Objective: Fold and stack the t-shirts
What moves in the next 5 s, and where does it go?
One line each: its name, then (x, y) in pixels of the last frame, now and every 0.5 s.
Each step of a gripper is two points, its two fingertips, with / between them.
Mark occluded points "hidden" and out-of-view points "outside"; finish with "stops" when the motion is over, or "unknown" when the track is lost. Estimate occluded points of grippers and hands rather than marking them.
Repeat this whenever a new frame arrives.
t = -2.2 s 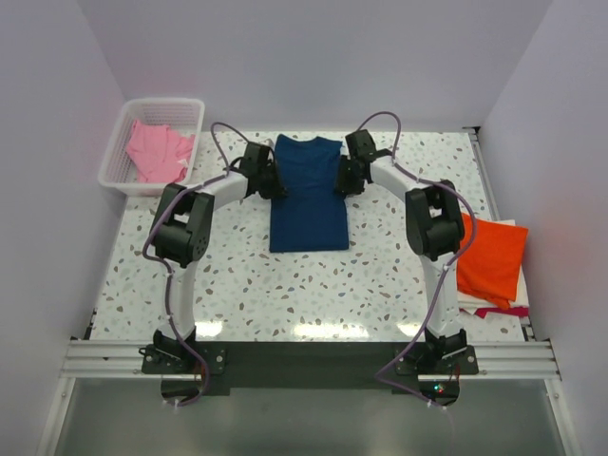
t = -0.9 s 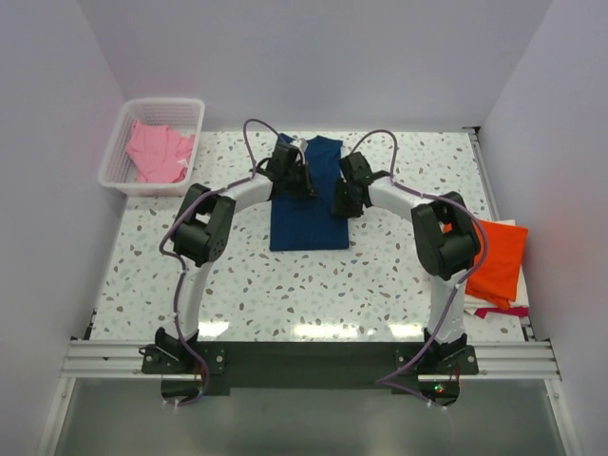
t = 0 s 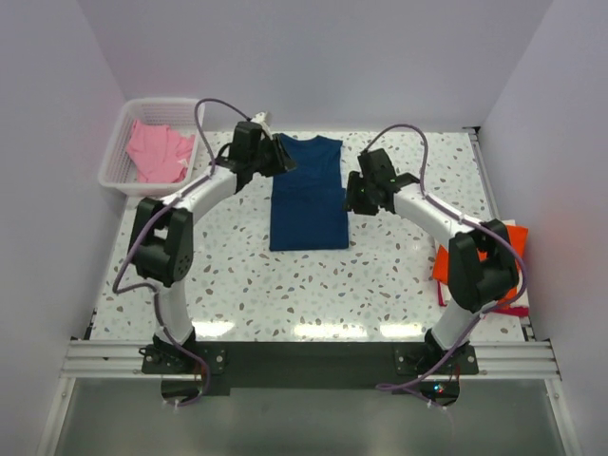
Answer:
navy blue t-shirt: (309, 195) (309, 195) (309, 195) (309, 195) (310, 196) (311, 198) (311, 198) (311, 198) (309, 212) (310, 221) (313, 220)
robot's left gripper: (290, 168)/(296, 166) (270, 243)/(276, 240) (270, 241)/(277, 239) (286, 238)/(291, 237) (281, 242)/(287, 240) (269, 250)/(280, 247) (271, 252)/(280, 249) (274, 248)/(280, 245) (275, 257)/(275, 257) (266, 288)/(266, 288) (270, 272)/(270, 272)
robot's right gripper: (343, 209)/(354, 211) (343, 249)/(352, 250) (346, 245)/(351, 246) (336, 241)/(341, 241) (344, 248)/(348, 248) (345, 244)/(355, 247) (343, 251)/(352, 254) (342, 250)/(349, 252) (348, 259)/(348, 259) (355, 294)/(355, 294) (358, 274)/(358, 274)

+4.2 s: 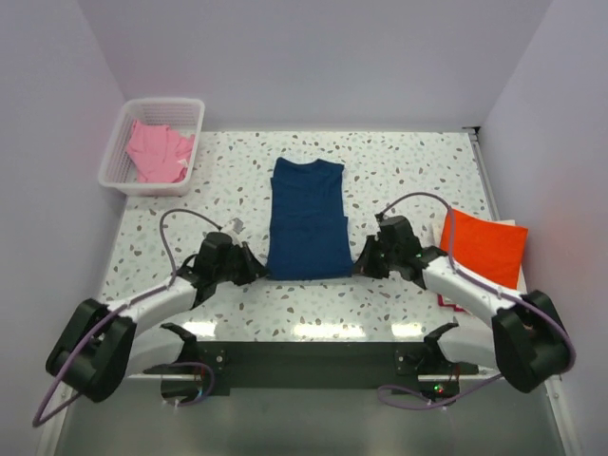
navy blue t-shirt: (309, 221) (311, 221) (314, 220) (314, 217) (310, 211) stops
robot's left gripper: (268, 272)/(268, 272) (266, 291)/(266, 291) (278, 249)/(278, 249) (279, 185)/(279, 185) (263, 175)/(274, 169) (286, 173)/(286, 173) (279, 186)/(279, 186) (274, 181)/(280, 178) (317, 199)/(321, 198) (325, 220)/(329, 220) (327, 221)/(331, 221)
robot's right gripper: (352, 271)/(352, 271) (357, 294)/(357, 294) (355, 249)/(355, 249) (345, 180)/(345, 180) (344, 169)/(359, 175) (330, 189)/(338, 191) (338, 201)/(345, 203) (340, 200)/(353, 203) (347, 208)/(355, 211) (351, 222)/(359, 225) (336, 204)/(353, 209)

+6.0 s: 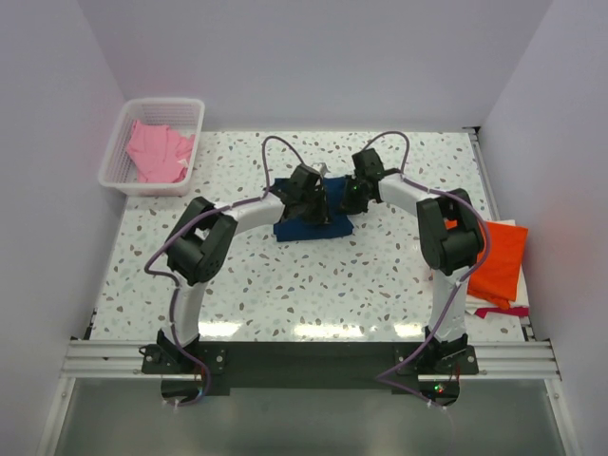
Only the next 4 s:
navy blue t-shirt: (313, 209) (345, 204) (377, 199) (410, 194) (442, 195) (474, 195) (486, 206) (490, 220) (475, 265)
robot's left gripper: (327, 220)/(332, 220) (326, 195)/(330, 195) (313, 203)/(317, 203) (313, 206)/(317, 206) (314, 207)/(319, 207) (315, 207)/(319, 208) (315, 207)/(319, 207) (316, 208)/(320, 209) (315, 219)/(320, 220)
robot's right gripper: (340, 213)/(340, 213) (361, 213)/(361, 213) (400, 206)/(400, 206) (440, 194)/(440, 194) (469, 192)/(469, 192) (491, 180)/(491, 180) (499, 179)/(499, 179) (504, 207)/(504, 207) (469, 227)/(497, 256)

